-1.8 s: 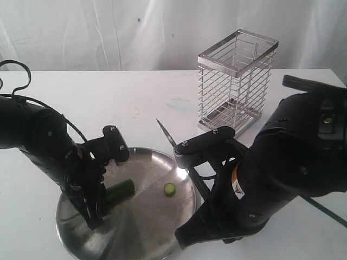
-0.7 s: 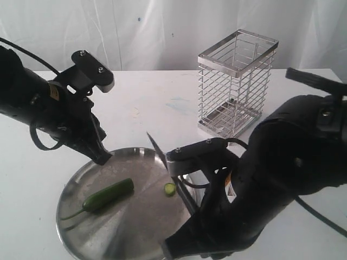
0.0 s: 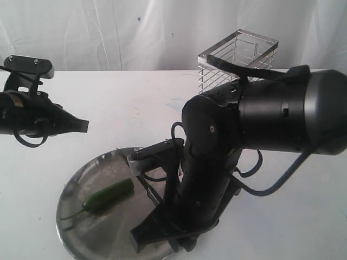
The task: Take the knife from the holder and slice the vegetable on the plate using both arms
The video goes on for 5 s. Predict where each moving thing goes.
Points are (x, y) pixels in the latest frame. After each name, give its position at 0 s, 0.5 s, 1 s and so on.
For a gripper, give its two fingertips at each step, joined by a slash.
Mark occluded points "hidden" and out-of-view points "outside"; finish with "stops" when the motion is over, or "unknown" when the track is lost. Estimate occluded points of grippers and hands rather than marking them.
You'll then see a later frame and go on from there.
black knife: (153, 195) (148, 186) (152, 205) (146, 210) (145, 200) (140, 194) (137, 192) (141, 196) (145, 203) (140, 204) (134, 205)
green cucumber: (106, 197) (106, 197) (106, 197) (106, 197) (106, 197) (107, 197) (107, 197) (107, 197) (104, 196) (98, 192) (91, 188)
robot's left gripper: (67, 120)/(70, 120) (57, 153)/(59, 153) (83, 170)/(85, 170) (127, 130)/(129, 130) (127, 145)/(128, 145) (127, 151)/(129, 152) (121, 153)/(123, 154) (122, 151)/(123, 152) (123, 149)/(124, 149) (124, 147)/(125, 147) (126, 149)/(128, 149)
robot's right gripper: (173, 252)/(184, 245) (163, 239)/(174, 233) (170, 259)/(180, 252) outside/(174, 255) (159, 252)/(170, 247) (152, 243)/(163, 238) (147, 234)/(158, 230) (145, 225)/(157, 220) (152, 250)/(164, 245) (138, 235)/(150, 232) (143, 250)/(154, 245)

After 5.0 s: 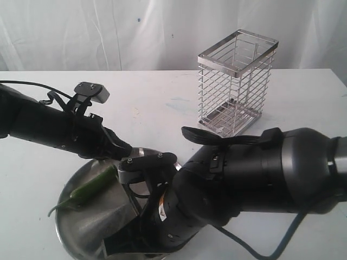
black knife: (134, 205) (128, 202) (130, 206) (130, 206) (130, 206) (128, 208) (126, 211) (129, 208) stops
green cucumber: (91, 188) (92, 190) (91, 190) (91, 190) (91, 190) (89, 193) (85, 197) (90, 191) stops
robot's left gripper: (126, 149)/(128, 149) (126, 149)/(128, 149) (124, 155)/(125, 156) (116, 160)/(117, 161) (109, 158)/(111, 158) (103, 163)/(105, 163) (99, 172)/(101, 173) (103, 139)/(105, 139) (102, 165)/(103, 165) (122, 172)/(123, 172) (120, 182)/(122, 182)
robot's right gripper: (143, 250)/(154, 245) (137, 244)/(148, 239) (141, 252)/(152, 246) (141, 252)/(152, 246) (141, 252)/(152, 246) (142, 253)/(152, 247) (142, 255)/(153, 249) (141, 253)/(152, 248) stops

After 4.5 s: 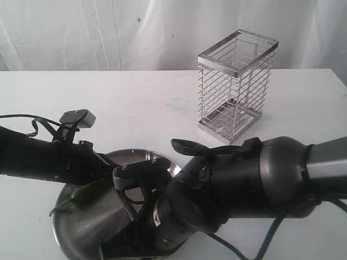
black knife: (130, 206) (130, 209) (137, 218) (145, 220) (141, 205) (133, 173) (137, 185) (134, 175) (135, 179) (116, 194) (112, 197)
green cucumber: (91, 190) (91, 190) (88, 192) (85, 194) stops
cucumber slice: hidden hidden (114, 173) (151, 165) hidden (155, 164) hidden (156, 166) stops
robot's left gripper: (122, 172)/(123, 172) (120, 182)/(122, 182) (121, 192)/(122, 192) (113, 155)/(114, 155) (94, 127)/(96, 127) (92, 127)/(93, 127) (88, 126)/(90, 126) (80, 121)/(82, 120) (82, 121)/(84, 121) stops
robot's right gripper: (139, 252)/(150, 247) (140, 253)/(151, 248) outside/(167, 256) outside/(175, 259) outside/(169, 256) (146, 223)/(158, 216) (150, 240)/(161, 235) (130, 210)/(141, 208) (134, 218)/(145, 216) (131, 220)/(150, 215) (240, 195)/(240, 195)

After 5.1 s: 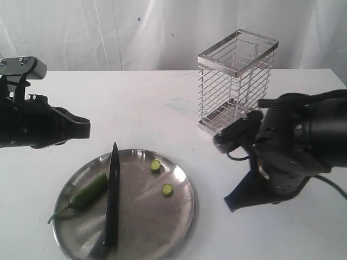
robot's left gripper: (83, 123)/(85, 123) (91, 134)/(93, 134) (92, 135)/(93, 135) (92, 135)/(93, 135) (90, 134)/(92, 134) (89, 133)/(91, 134) (89, 133)/(91, 134) outside outside outside outside
robot's right gripper: (271, 193)/(271, 193) outside outside outside outside outside outside stops

